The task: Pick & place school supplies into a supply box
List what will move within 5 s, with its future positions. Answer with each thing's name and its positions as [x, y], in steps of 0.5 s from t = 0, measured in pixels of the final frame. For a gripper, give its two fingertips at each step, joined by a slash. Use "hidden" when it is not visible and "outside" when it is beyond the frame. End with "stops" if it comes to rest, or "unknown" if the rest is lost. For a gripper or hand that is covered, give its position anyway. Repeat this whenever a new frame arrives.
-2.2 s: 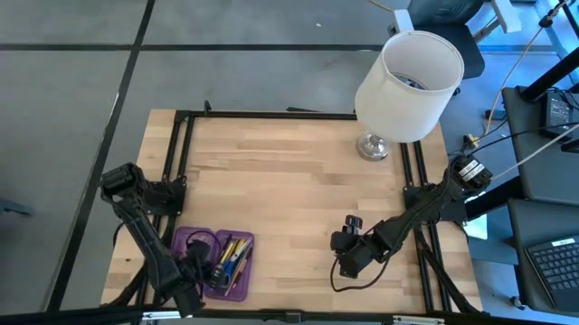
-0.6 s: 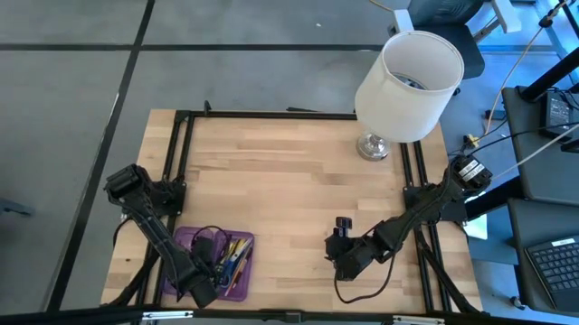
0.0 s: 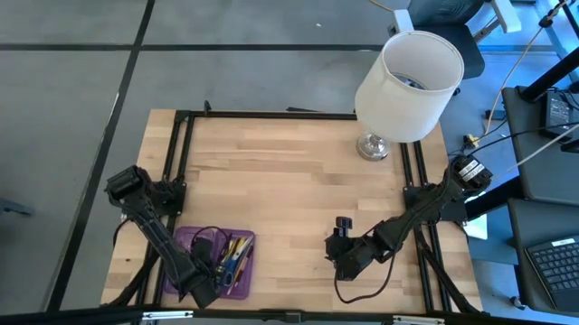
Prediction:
purple supply box: [211, 263] [220, 264] [245, 259] [262, 256] stops
blue-handled scissors: [233, 262] [241, 261] [267, 258] [284, 256] stops
robot's left gripper: [202, 266]/[202, 266] [214, 269]/[214, 269] [240, 259]/[240, 259] [263, 262]/[263, 262] [266, 259]/[266, 259] [266, 252]/[266, 252] [264, 250]/[264, 250] [238, 243]/[238, 244] [232, 249]/[232, 249] [228, 252]/[228, 252] [210, 259]/[210, 259]
robot's right gripper: [326, 257]/[326, 242] [327, 258]/[326, 243] [328, 258]/[328, 243] [316, 258]/[317, 243] [304, 265]/[304, 255] [299, 262]/[300, 252] [309, 261]/[309, 252] [306, 258]/[305, 248] stops

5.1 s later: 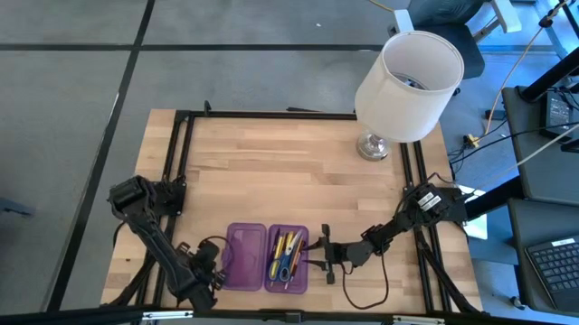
purple supply box: [265, 257] [265, 257] [265, 257] [265, 257] [265, 257] [265, 257] [265, 254] [266, 249] [266, 246] [267, 243] [270, 238]
robot's left gripper: [208, 260]/[208, 260] [218, 262]/[219, 262] [217, 263]/[217, 263] [215, 295]/[215, 295] [225, 286]/[225, 286] [225, 284]/[228, 287] [231, 281]/[234, 284] [248, 276]/[250, 277] [253, 272]/[254, 272] [250, 268]/[250, 268] [246, 258]/[246, 258]

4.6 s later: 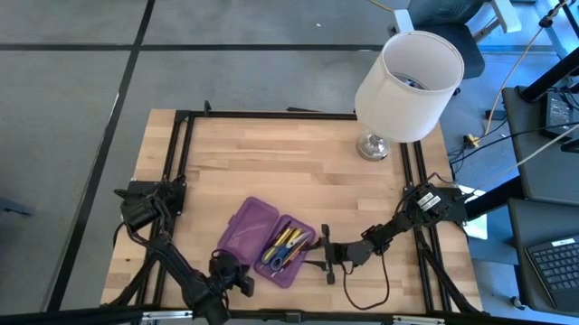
purple supply box: [267, 243] [271, 237] [275, 231] [275, 229] [275, 228] [277, 226] [280, 222] [281, 221] [285, 231] [286, 238] [286, 238]
blue-handled scissors: [286, 251] [287, 248] [288, 246] [288, 243] [288, 243] [290, 240] [293, 236] [294, 236] [289, 250] [289, 259] [289, 259]
robot's left gripper: [247, 265]/[247, 265] [247, 256]/[247, 256] [249, 246]/[249, 247] [239, 235]/[239, 235] [230, 234]/[230, 234] [235, 230]/[235, 230] [241, 224]/[241, 224] [243, 219]/[243, 219] [245, 216]/[245, 216] stops
robot's right gripper: [302, 261]/[301, 252] [302, 261]/[301, 252] [302, 260]/[301, 251] [301, 258]/[300, 249] [304, 237]/[306, 228] [312, 218]/[316, 211] [312, 208]/[316, 201] [309, 204]/[313, 197] [310, 224]/[313, 217] [322, 230]/[324, 222] [322, 221]/[322, 214]

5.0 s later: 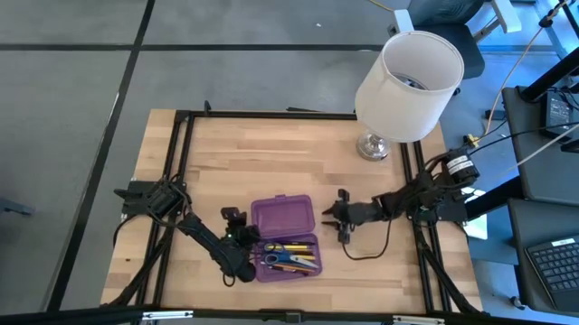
purple supply box: [286, 238] [289, 239] [288, 240] [287, 241] [283, 240] [280, 244] [277, 250] [274, 256] [272, 260] [272, 263] [272, 269]
blue-handled scissors: [289, 259] [292, 259] [293, 260] [294, 262] [287, 263] [279, 266] [273, 271] [270, 275] [268, 277] stops
robot's left gripper: [245, 212]/[246, 212] [249, 216]/[249, 216] [250, 215]/[250, 215] [250, 215]/[250, 215] [248, 214]/[248, 214] [242, 217]/[242, 217] [241, 216]/[241, 216] [235, 214]/[235, 214] [231, 214]/[231, 215] [227, 216]/[227, 216] [229, 209]/[229, 209]
robot's right gripper: [322, 221]/[322, 214] [316, 221]/[316, 213] [309, 223]/[308, 215] [307, 224]/[306, 216] [306, 226]/[305, 217] [306, 225]/[304, 217] [305, 228]/[304, 220] [302, 228]/[301, 219] [300, 233]/[298, 224] [300, 237]/[298, 228] [298, 244]/[295, 235]

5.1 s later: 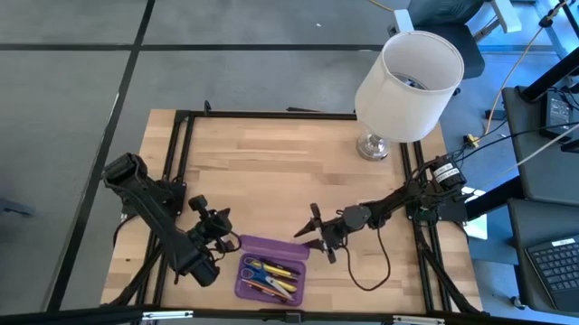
purple supply box: [272, 270] [270, 276] [270, 279] [270, 280] [270, 280] [270, 280] [271, 279] [271, 269] [269, 254] [269, 248] [269, 248]
blue-handled scissors: [266, 280] [266, 280] [266, 280] [266, 280] [266, 280] [266, 280] [267, 279] [267, 270] [266, 256] [266, 250] [266, 250]
robot's left gripper: [229, 208]/[229, 208] [230, 207]/[230, 207] [237, 223]/[237, 223] [266, 263]/[266, 264] [272, 268]/[272, 268] [267, 279]/[267, 279] [269, 277]/[269, 277] [276, 267]/[276, 267] [269, 248]/[269, 248] [236, 227]/[236, 227] [246, 207]/[245, 207]
robot's right gripper: [297, 246]/[294, 238] [296, 271]/[291, 263] [301, 284]/[295, 276] [291, 283]/[286, 275] [292, 286]/[288, 277] [292, 285]/[287, 276] [291, 279]/[288, 271] [292, 266]/[288, 257] [298, 253]/[295, 244] [336, 238]/[334, 228] [341, 219]/[341, 210]

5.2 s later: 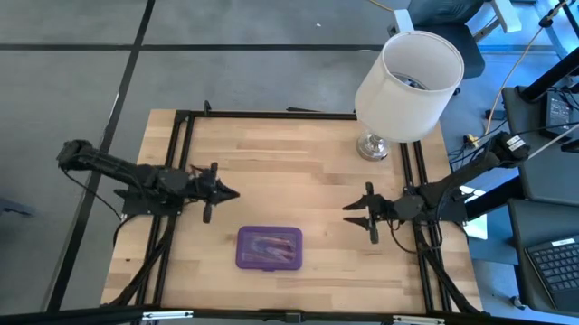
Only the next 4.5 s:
robot's left gripper: [241, 196]/[241, 197] [232, 184]/[232, 185] [228, 173]/[228, 173] stops
robot's right gripper: [342, 218]/[342, 210] [350, 204]/[350, 196] [357, 193]/[357, 185] [365, 191]/[365, 182] stops

